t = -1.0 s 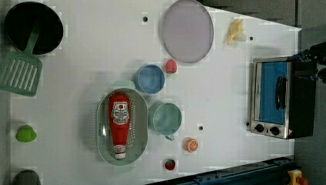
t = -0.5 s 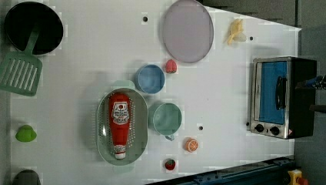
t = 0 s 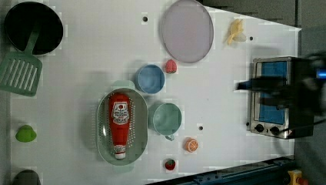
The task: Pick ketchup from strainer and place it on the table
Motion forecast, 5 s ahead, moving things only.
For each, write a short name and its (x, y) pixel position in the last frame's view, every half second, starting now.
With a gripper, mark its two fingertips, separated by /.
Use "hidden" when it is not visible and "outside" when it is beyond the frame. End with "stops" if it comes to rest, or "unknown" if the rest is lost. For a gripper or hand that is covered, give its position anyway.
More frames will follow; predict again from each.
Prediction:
red ketchup bottle: (120, 123) (120, 123) (120, 123) (119, 123) (119, 123) (121, 125) (132, 127) (158, 120) (206, 86) (246, 78) (246, 89)
black robot gripper: (236, 87)/(256, 102) (148, 125)/(166, 129) (124, 122)/(139, 126) (111, 113)/(127, 114) (108, 113)/(125, 114) (111, 112)/(127, 113) (121, 111)/(138, 115) (145, 103)/(165, 105) (195, 71)/(214, 70) (236, 65)/(255, 65) (238, 77)/(255, 79)

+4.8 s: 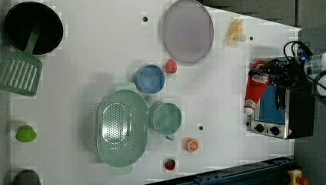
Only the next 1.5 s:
red ketchup bottle: (257, 85) (229, 95) (209, 103) (204, 105)
black robot gripper: (249, 73)/(267, 73) (221, 83)/(238, 87) (210, 88)/(225, 96) (244, 74)/(259, 88)

